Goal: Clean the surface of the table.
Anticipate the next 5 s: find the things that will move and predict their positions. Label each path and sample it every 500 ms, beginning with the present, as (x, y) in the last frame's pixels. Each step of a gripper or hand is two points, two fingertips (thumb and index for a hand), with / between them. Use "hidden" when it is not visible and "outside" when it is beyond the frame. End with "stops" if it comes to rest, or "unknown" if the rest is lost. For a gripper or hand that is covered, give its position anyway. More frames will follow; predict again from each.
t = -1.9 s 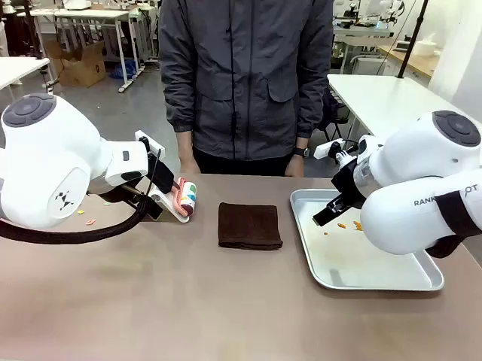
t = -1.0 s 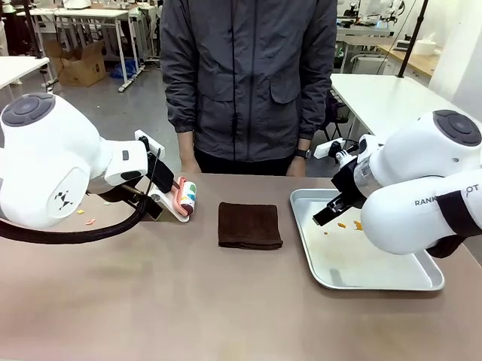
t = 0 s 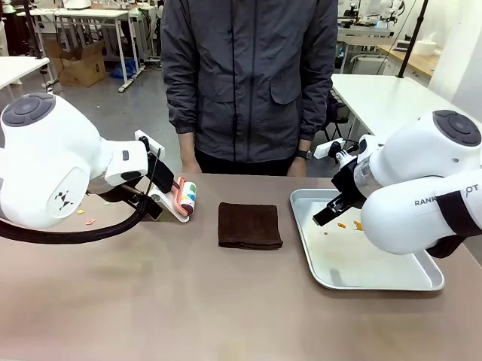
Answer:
robot's left gripper: (158, 218)/(132, 201) (159, 218)/(133, 202) (146, 224)/(116, 217) (73, 165)/(53, 172) outside outside outside outside outside (74, 153)/(59, 166) (112, 166)/(93, 174)
robot's right gripper: (340, 204)/(315, 220) (340, 208)/(315, 223) (356, 219)/(329, 221) (393, 210)/(383, 194) (458, 212)/(461, 182) outside outside outside (448, 186)/(439, 161) (364, 177)/(339, 156) (312, 221)/(278, 210)

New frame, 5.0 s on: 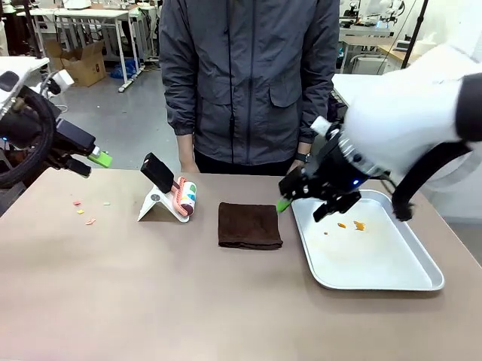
robot's left gripper: (112, 166)/(93, 174) (121, 173)/(103, 182) (125, 170)/(106, 179) (154, 154)/(131, 168) (167, 161)/(143, 176) (172, 166)/(149, 181) (171, 166)/(147, 181) (170, 167)/(146, 182) (170, 167)/(147, 182) (169, 170)/(152, 180) (165, 173)/(159, 177)
robot's right gripper: (312, 221)/(278, 210) (311, 224)/(277, 216) (304, 224)/(269, 217) (276, 215)/(243, 207) (267, 219)/(234, 212) (270, 223)/(237, 217) (278, 226)/(246, 224) (280, 228)/(248, 226) (276, 229)/(250, 226) (265, 228)/(251, 225) (257, 226)/(252, 225)

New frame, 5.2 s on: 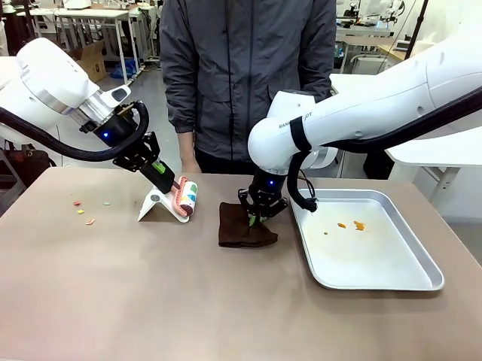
lint roller with black handle: (172, 187) (171, 179) (169, 168) (130, 165) (63, 170) (31, 174) (6, 177) stops
dark brown cloth: (245, 226) (242, 220) (238, 211) (260, 196) (317, 187) (358, 191) (389, 194) (386, 198) stops
hand on the right: outside outside outside outside (285, 179)/(291, 189) (285, 179)/(291, 188) (285, 178)/(292, 188) (285, 177)/(292, 187) (289, 172)/(296, 182) (307, 146)/(317, 161) (321, 153)/(351, 172)
robot's left gripper: (165, 173)/(159, 177) (164, 171)/(159, 174) (159, 156)/(155, 160) (128, 155)/(126, 160) (41, 162)/(45, 168) outside outside stops
robot's right gripper: (256, 226)/(252, 225) (252, 226)/(248, 225) (236, 201)/(234, 199) (257, 191)/(257, 187) (324, 177)/(326, 173) (377, 173)/(381, 168) (401, 188)/(405, 185) (397, 192)/(401, 188) stops

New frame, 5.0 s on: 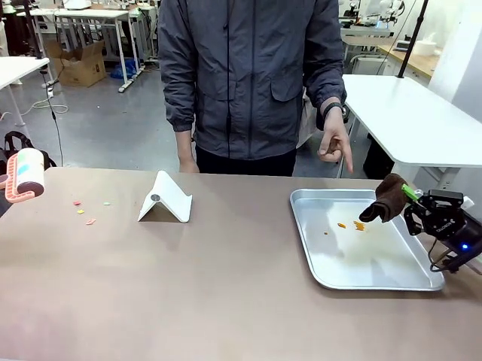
dark brown cloth: (386, 198) (386, 199) (383, 202) (381, 205) (379, 207) (386, 209) (391, 202) (391, 205) (389, 210) (375, 221) (352, 228)
hand on the left: (199, 175)/(192, 185) (201, 176)/(194, 186) (202, 178)/(195, 187) (201, 178)/(194, 187) (200, 178)/(193, 187) (198, 178)/(191, 187) (196, 178)/(189, 188) (195, 178)/(188, 188) (194, 178)/(187, 188) (191, 178)/(184, 188) (185, 179)/(179, 189)
hand on the right: (321, 153)/(351, 172) (322, 153)/(354, 171) (322, 153)/(352, 171) (320, 152)/(351, 170) (318, 151)/(349, 170) (316, 152)/(346, 169) (314, 152)/(345, 169) (312, 153)/(342, 170) (310, 153)/(340, 171) (306, 153)/(332, 172) (295, 162)/(310, 176)
robot's right gripper: (397, 192)/(401, 188) (397, 192)/(401, 188) (392, 194)/(396, 191) (377, 196)/(378, 193) (380, 202)/(378, 201) (398, 206)/(395, 204) (397, 190)/(393, 188) (400, 199)/(396, 197) (392, 200)/(388, 199) (373, 212)/(369, 212) (342, 223)/(338, 222)

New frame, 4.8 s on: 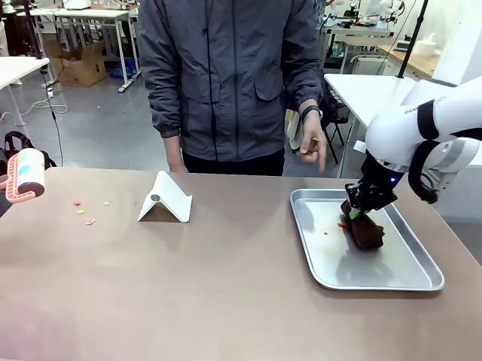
dark brown cloth: (362, 226) (336, 231) (346, 230) (355, 230) (363, 229) (366, 229) (357, 230) (333, 232) (327, 222) (362, 205) (407, 205)
hand on the left: (188, 178)/(182, 188) (179, 180)/(173, 190) (178, 180)/(172, 190) (177, 180)/(171, 190) (179, 180)/(173, 189) (194, 179)/(188, 189) (205, 178)/(199, 187) stops
hand on the right: (302, 152)/(322, 172) (285, 176)/(291, 182) (284, 176)/(291, 183) (284, 177)/(290, 184) (285, 177)/(291, 185) (291, 178)/(298, 187) (297, 179)/(304, 189) stops
robot's right gripper: (354, 219)/(350, 218) (328, 226)/(325, 225) (329, 231)/(326, 231) (340, 233)/(336, 233) (363, 229)/(359, 228) (367, 228)/(363, 227) (349, 229)/(345, 227) (322, 230)/(319, 228) (328, 210)/(327, 207) (369, 195)/(370, 191) (422, 195)/(423, 190)

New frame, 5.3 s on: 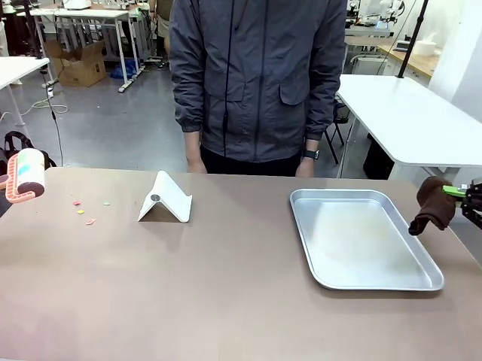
lint roller with black handle: (5, 177) (5, 177) (5, 177) (7, 179) (11, 184) (15, 188) (21, 194) (29, 202) (30, 204) (36, 200) (49, 197)
robot's left gripper: outside outside outside outside outside outside outside (4, 195)/(0, 202) (2, 196)/outside (11, 194)/(7, 200) (33, 188)/(28, 194)

